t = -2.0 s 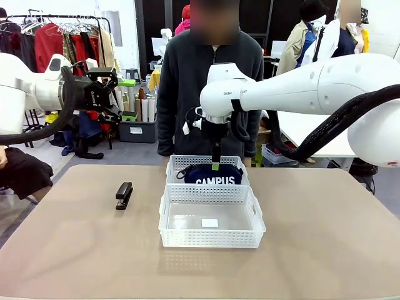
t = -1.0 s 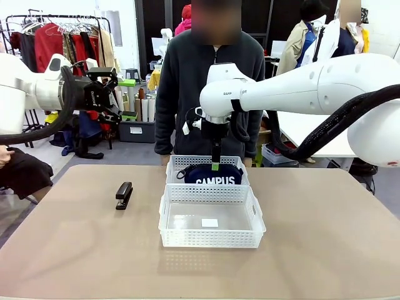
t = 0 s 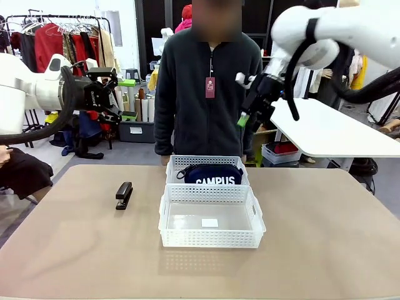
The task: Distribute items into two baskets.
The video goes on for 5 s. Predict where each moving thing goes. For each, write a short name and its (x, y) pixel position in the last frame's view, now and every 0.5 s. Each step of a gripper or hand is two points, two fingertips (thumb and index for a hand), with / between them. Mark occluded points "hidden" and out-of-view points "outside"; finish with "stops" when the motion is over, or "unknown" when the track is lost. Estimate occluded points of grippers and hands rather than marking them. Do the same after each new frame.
hand on the left: (168, 167)/(165, 172) (169, 161)/(166, 164) (170, 162)/(167, 165) (171, 163)/(168, 166) (174, 163)/(171, 167) (173, 164)/(170, 169) (172, 165)/(169, 170) (167, 153)/(164, 158) (163, 141)/(160, 145) (152, 134)/(145, 138) (141, 147)/(128, 158)
robot's right gripper: (254, 132)/(241, 126) (261, 126)/(247, 115) (257, 127)/(244, 114) (277, 116)/(268, 93) (286, 117)/(284, 88) (285, 122)/(283, 94) (278, 118)/(283, 89) (279, 111)/(286, 82) stops

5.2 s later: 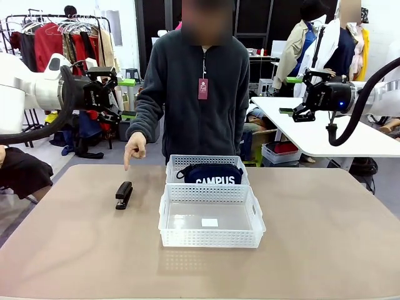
hand on the left: (139, 154)/(126, 170) (142, 151)/(129, 166) (146, 147)/(134, 161) (149, 146)/(136, 159) (151, 147)/(137, 160) (152, 149)/(139, 163) (152, 149)/(139, 163) (152, 149)/(139, 163) (154, 150)/(141, 163) (155, 150)/(143, 164) (156, 151)/(144, 165)
robot's left gripper: (135, 85)/(137, 114) (135, 85)/(137, 114) (138, 93)/(134, 120) (132, 115)/(113, 133) (120, 150)/(99, 156) (122, 162)/(101, 161) (124, 164)/(102, 163) (121, 169)/(95, 165) (125, 190)/(99, 185) (130, 201)/(106, 195) (134, 200)/(111, 196)

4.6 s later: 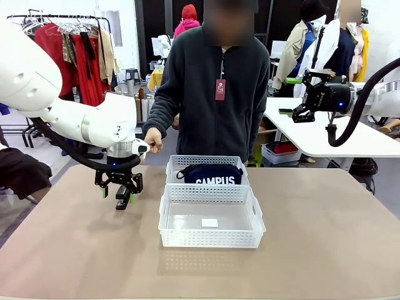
black stapler: (124, 195) (124, 195) (125, 195) (126, 191) (126, 172) (133, 141) (135, 119) (133, 116) stops
hand on the left: (155, 150)/(143, 164) (156, 151)/(144, 165) (155, 151)/(143, 165) (155, 151)/(143, 164) (160, 149)/(150, 159) (174, 154)/(168, 159) (173, 165)/(170, 170) (172, 165)/(169, 170) (173, 164)/(170, 170) (184, 159)/(181, 171) (192, 157)/(190, 173)
robot's left gripper: (131, 201)/(107, 196) (134, 200)/(113, 196) (129, 199)/(120, 197) (128, 196)/(120, 195) (128, 177)/(119, 176) (138, 143)/(128, 142) (137, 117)/(127, 116) stops

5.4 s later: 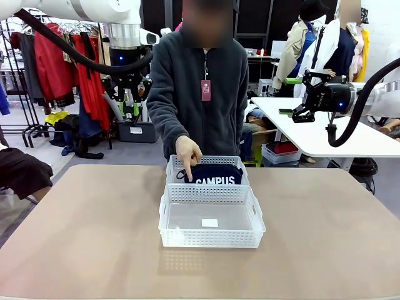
black stapler: (132, 114) (138, 118) (179, 119) (193, 126) (199, 131) (206, 153) (209, 177) (201, 194) (200, 198) (203, 202) (208, 211)
hand on the left: (194, 163)/(191, 181) (196, 157)/(192, 176) (196, 157)/(193, 176) (196, 155)/(192, 173) (197, 156)/(193, 173) (197, 155)/(193, 172) (197, 155)/(193, 172) (196, 156)/(192, 174) (195, 157)/(191, 174) stops
robot's left gripper: (136, 114)/(126, 113) (141, 118)/(131, 117) (172, 121)/(165, 119) (186, 128)/(183, 126) (187, 129)/(184, 127) (199, 153)/(197, 149) (202, 178)/(200, 172) (191, 193)/(190, 187) (191, 201)/(190, 194) (194, 202)/(193, 196) (199, 214)/(198, 208)

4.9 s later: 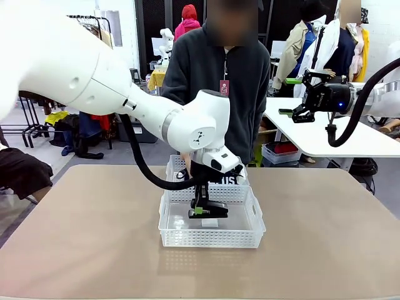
black stapler: (208, 209) (208, 217) stops
hand on the left: (195, 160)/(191, 178) (198, 159)/(193, 176) (186, 144)/(182, 158) (180, 151)/(176, 160) outside outside outside outside outside outside outside
robot's left gripper: (199, 211)/(198, 205) (199, 219)/(198, 213) (199, 222)/(198, 210) (202, 219)/(200, 200) (204, 209)/(201, 191) (204, 207)/(202, 189) (204, 207)/(202, 189) (207, 188)/(201, 172) (205, 153)/(187, 145) (190, 147)/(170, 140) (189, 147)/(168, 140)

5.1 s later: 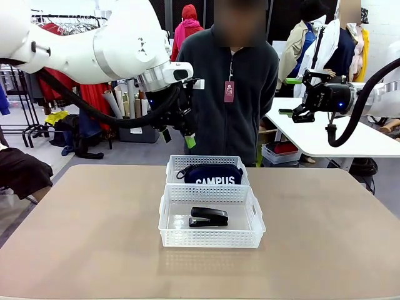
robot's left gripper: (190, 146)/(169, 140) (185, 107)/(162, 119) (157, 84)/(140, 109) (152, 84)/(138, 109) (149, 83)/(135, 109) (145, 77)/(140, 107) (131, 61)/(132, 93) (130, 63)/(132, 95) (131, 62)/(134, 95) (134, 64)/(135, 97) (136, 69)/(138, 102)

